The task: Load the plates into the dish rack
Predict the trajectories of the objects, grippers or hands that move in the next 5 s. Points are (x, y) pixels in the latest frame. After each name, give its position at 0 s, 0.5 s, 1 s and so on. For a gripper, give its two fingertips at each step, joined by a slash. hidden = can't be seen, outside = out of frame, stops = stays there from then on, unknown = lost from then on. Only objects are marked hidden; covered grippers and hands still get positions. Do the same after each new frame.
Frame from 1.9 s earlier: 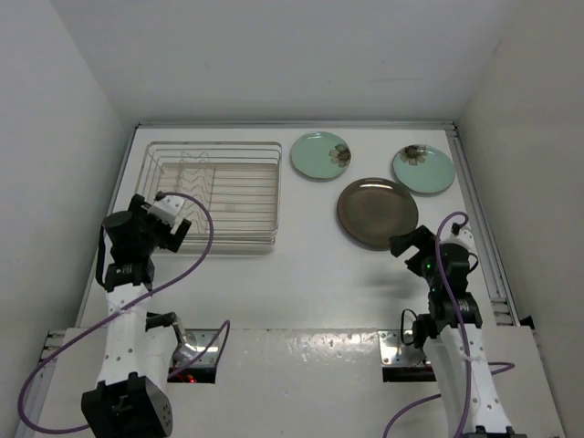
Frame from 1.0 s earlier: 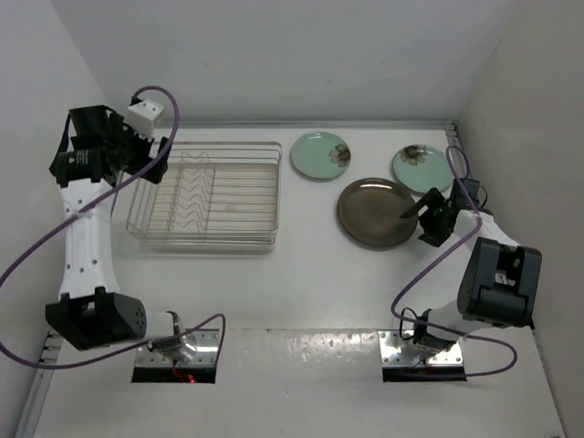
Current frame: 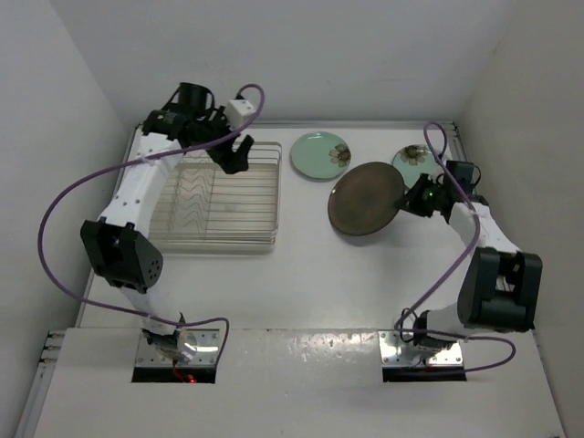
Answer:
large brown plate: (367, 199) (351, 213) (338, 231) (335, 235) (345, 189) (268, 124) (196, 132) (184, 148) stops
robot's left gripper: (233, 148)/(248, 167) (314, 151)/(316, 182) (333, 179)/(325, 207) (334, 211)/(334, 212) (343, 170)/(343, 172) (265, 100)/(265, 102) (187, 115)/(187, 117) (183, 130)/(183, 132) (184, 131)/(184, 133) (184, 137)/(184, 141) (179, 94)/(183, 118)
robot's right gripper: (397, 204)/(397, 204) (375, 204)/(375, 204) (358, 203)/(358, 203) (352, 205)/(352, 205) (354, 181)/(385, 165) (375, 167)/(412, 151) (365, 170)/(399, 155) (363, 168)/(397, 155) (361, 168)/(395, 155) (358, 169)/(390, 157) (354, 169)/(386, 159)

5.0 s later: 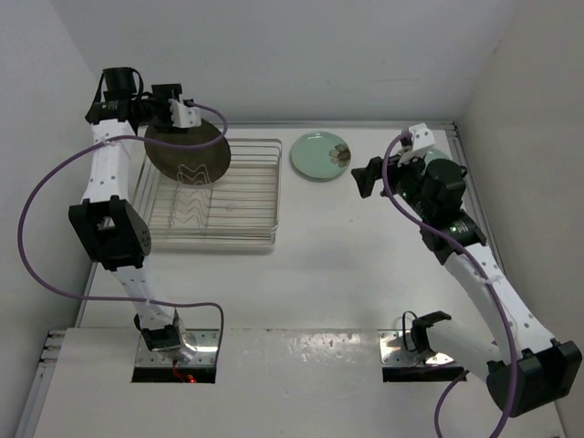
green flower plate: (423, 169) (423, 169) (422, 166) (419, 162) (407, 174) (375, 201) (337, 221) (324, 224) (328, 206) (263, 132) (190, 143)
robot's left gripper: (179, 94)/(183, 118) (160, 62)/(181, 87) (156, 86)/(178, 106) (169, 79)/(192, 101) (184, 78)/(205, 103) (253, 112)/(261, 140) (321, 164)/(314, 193) (336, 193)/(327, 214) (337, 187)/(336, 188) (266, 113)/(266, 115) (187, 121)/(187, 123)
robot's right gripper: (354, 168)/(386, 158) (424, 177)/(440, 201) (434, 178)/(438, 198) (430, 180)/(430, 180) (425, 191)/(425, 191) (402, 208)/(402, 208) (364, 216)/(364, 216) (348, 204)/(348, 204) (342, 196)/(367, 180) (369, 173)/(406, 157) (356, 174)/(390, 157)

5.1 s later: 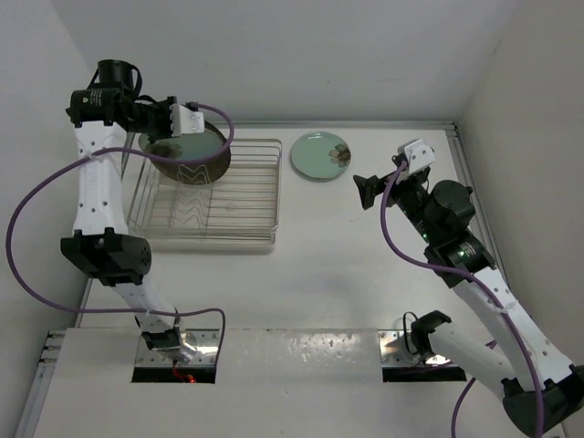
green flower plate: (181, 144) (183, 156) (185, 166) stops
green flower plate: (320, 155) (320, 155) (320, 155) (320, 155) (320, 155) (317, 153) (318, 155) (323, 171) (310, 199) (314, 188) (246, 151)
robot's left gripper: (185, 126)/(185, 128) (191, 138)/(191, 140) (192, 150)/(191, 152) (186, 117)/(188, 141) (177, 100)/(184, 127) (173, 101)/(183, 128) (176, 102)/(186, 129) (241, 118)/(242, 145) (314, 157)/(307, 185) (315, 178)/(314, 180) (252, 111)/(252, 115)
robot's right gripper: (356, 174)/(390, 157) (353, 173)/(387, 158) (347, 171)/(380, 156) (348, 154)/(378, 158) (355, 163)/(368, 178) (339, 152)/(344, 164) (342, 165)/(342, 165) (356, 165)/(356, 165) (332, 176)/(332, 176) (326, 182)/(336, 174) (339, 163)/(374, 140)

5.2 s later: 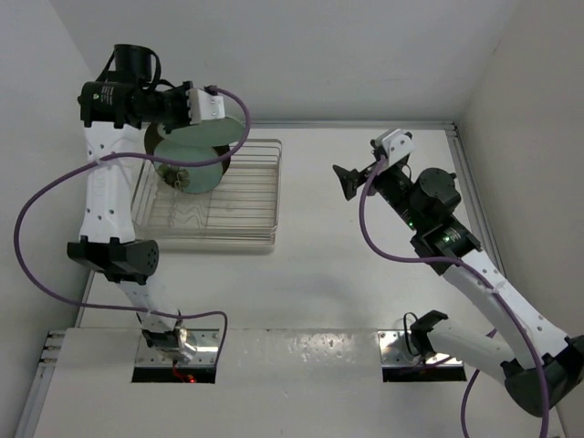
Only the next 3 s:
green flower plate: (202, 130) (184, 166) (185, 172) stops
robot's left gripper: (201, 113)/(201, 117) (181, 147)/(181, 150) (184, 153)/(184, 156) (185, 147)/(183, 162) (151, 95)/(161, 120) (69, 189)/(96, 186) (90, 202)/(115, 199)
robot's right gripper: (335, 164)/(369, 141) (330, 165)/(363, 143) (330, 165)/(363, 142) (329, 162)/(361, 141) (336, 156)/(370, 142) (373, 165)/(405, 172) (372, 167)/(403, 177)

